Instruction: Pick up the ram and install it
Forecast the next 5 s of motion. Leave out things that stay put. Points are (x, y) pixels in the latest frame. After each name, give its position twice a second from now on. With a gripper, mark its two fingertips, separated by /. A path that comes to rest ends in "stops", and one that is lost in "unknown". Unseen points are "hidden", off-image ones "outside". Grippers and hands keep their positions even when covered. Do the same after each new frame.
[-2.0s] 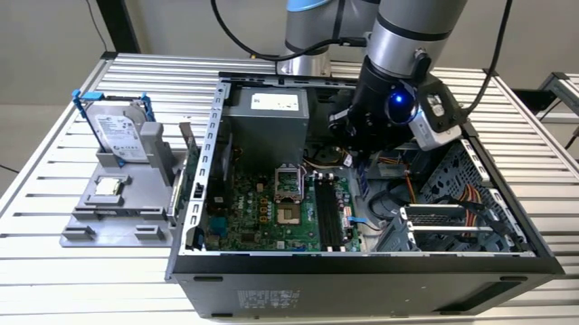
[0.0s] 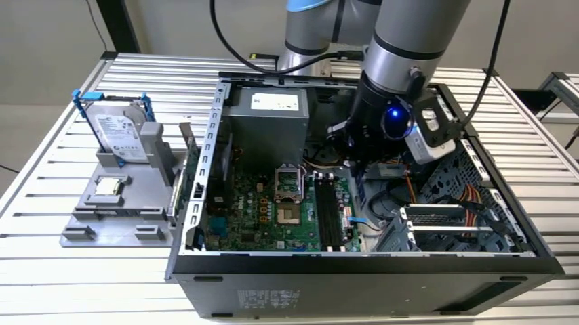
RAM stick: (359, 187) (359, 189) (358, 191) (357, 193) (356, 195) (356, 197) (355, 199) (355, 200) (354, 202) stops
gripper: (356, 173)/(356, 173) (356, 176)/(356, 176) (355, 178)/(355, 178) (354, 181)/(354, 181) (354, 183)/(354, 183) (353, 185)/(353, 185) (352, 187)/(352, 187) (352, 189)/(352, 189) (351, 192)/(351, 192) (350, 194)/(350, 194) (349, 197)/(349, 197)

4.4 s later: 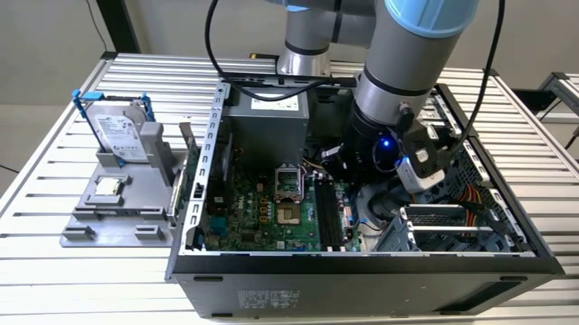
RAM stick: (354, 204) (353, 206) (352, 207) (350, 208) (349, 209) (348, 209) (346, 211) (345, 212) stops
gripper: (350, 194)/(350, 194) (350, 197)/(350, 197) (348, 198)/(348, 198) (346, 199)/(346, 199) (345, 201)/(345, 201) (344, 202)/(344, 202) (343, 203)/(343, 203) stops

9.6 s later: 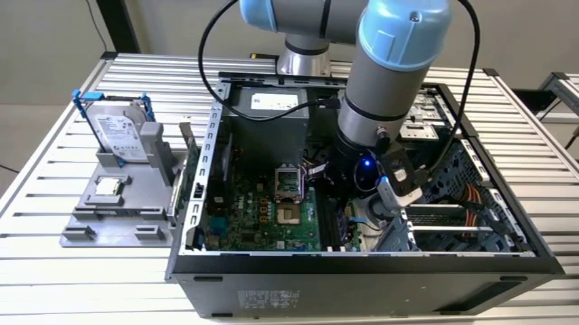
gripper: (338, 208)/(338, 208) (337, 209)/(337, 209) (337, 209)/(337, 209) (337, 209)/(337, 209) (337, 209)/(337, 209) (337, 210)/(337, 210) (337, 211)/(337, 211) (337, 212)/(337, 212) (337, 212)/(337, 212) (337, 212)/(337, 212) (363, 209)/(314, 207)

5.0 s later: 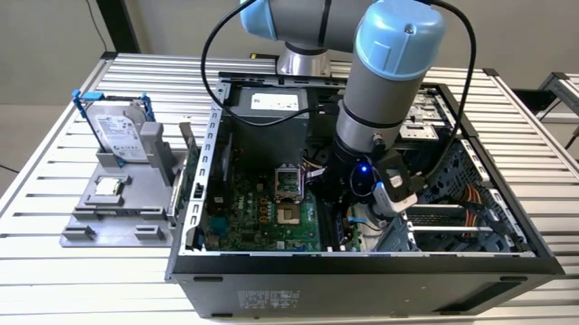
gripper: (363, 209)/(314, 207) (363, 209)/(314, 207) (365, 205)/(315, 203) (368, 199)/(316, 196) (370, 195)/(317, 193) (370, 194)/(317, 192) (342, 198)/(342, 198) stops

